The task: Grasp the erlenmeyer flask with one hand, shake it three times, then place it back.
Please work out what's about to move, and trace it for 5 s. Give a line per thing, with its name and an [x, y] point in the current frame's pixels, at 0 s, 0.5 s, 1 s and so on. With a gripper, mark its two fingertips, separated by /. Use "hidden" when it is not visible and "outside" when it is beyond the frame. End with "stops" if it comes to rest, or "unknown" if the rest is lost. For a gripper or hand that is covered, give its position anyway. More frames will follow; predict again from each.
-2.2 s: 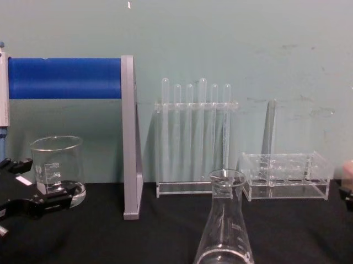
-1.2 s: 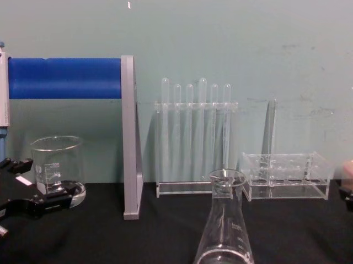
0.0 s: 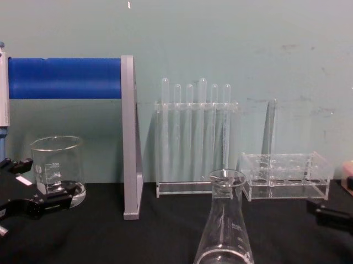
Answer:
glass erlenmeyer flask: [224, 238] [224, 238] [224, 238] [224, 238] [224, 238] [224, 238] [225, 237] [228, 229] [232, 212] [239, 174] [226, 181]
robot's right gripper: [310, 201]/[349, 179] [258, 216]/[296, 194] [230, 220]/[267, 196] [209, 210]/[247, 187] [202, 200]/[239, 178] [200, 199]/[238, 176] [205, 195]/[233, 179] [211, 192]/[228, 182] [217, 166]/[235, 157] [228, 121]/[246, 114] [224, 126]/[243, 119]

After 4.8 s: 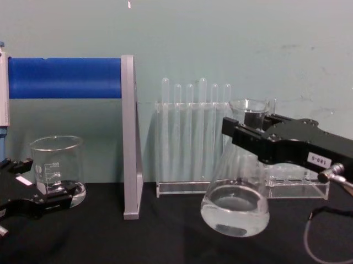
glass erlenmeyer flask: [239, 174] [200, 194] [154, 210] [164, 207] [234, 174] [281, 160] [278, 163] [234, 180] [184, 202] [191, 200] [239, 177]
robot's right gripper: [228, 121]/[246, 115] [193, 137]/[213, 129] [129, 150]/[152, 138] [145, 147]/[167, 136] [221, 124]/[240, 117] [271, 113]/[291, 109] [278, 115]/[297, 110] [220, 127]/[239, 121] [159, 147]/[181, 138] [162, 148]/[183, 139] [223, 127]/[242, 121]

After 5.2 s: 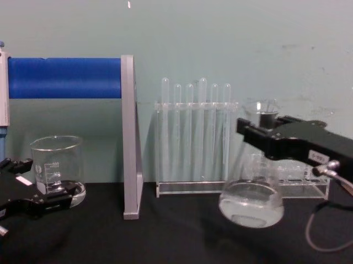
glass erlenmeyer flask: [255, 169] [290, 157] [249, 169] [208, 181] [169, 199] [162, 203] [205, 182] [253, 162] [290, 149] [270, 158] [239, 171]
robot's right gripper: [241, 122]/[260, 117] [281, 110]/[301, 106] [257, 113]/[276, 109] [195, 127]/[216, 120] [144, 143]/[167, 132] [134, 147]/[156, 135] [190, 127]/[211, 119] [246, 109]/[266, 104] [284, 102]/[304, 98] [267, 108]/[287, 104] [217, 122]/[236, 116]

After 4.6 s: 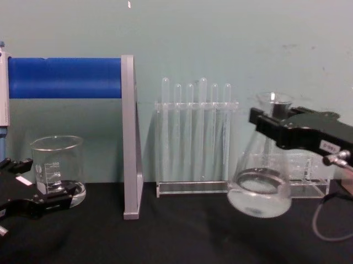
glass erlenmeyer flask: [264, 161] [233, 173] [221, 190] [220, 209] [218, 225] [216, 235] [216, 238] stops
robot's right gripper: [256, 111]/[275, 107] [212, 124]/[231, 118] [205, 137]/[225, 129] [205, 158]/[224, 151] [204, 175]/[223, 168] [201, 186]/[220, 178] [200, 190]/[219, 182] [200, 190]/[219, 182] [192, 193]/[227, 178] [189, 195]/[230, 177] [209, 205]/[247, 185]

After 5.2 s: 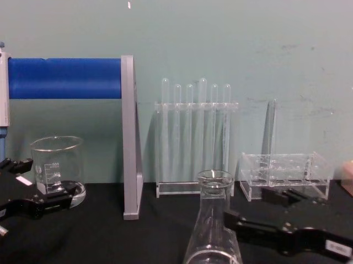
robot's right gripper: [224, 213]/[262, 190] [281, 188]/[321, 170] [299, 181]/[343, 161] stops

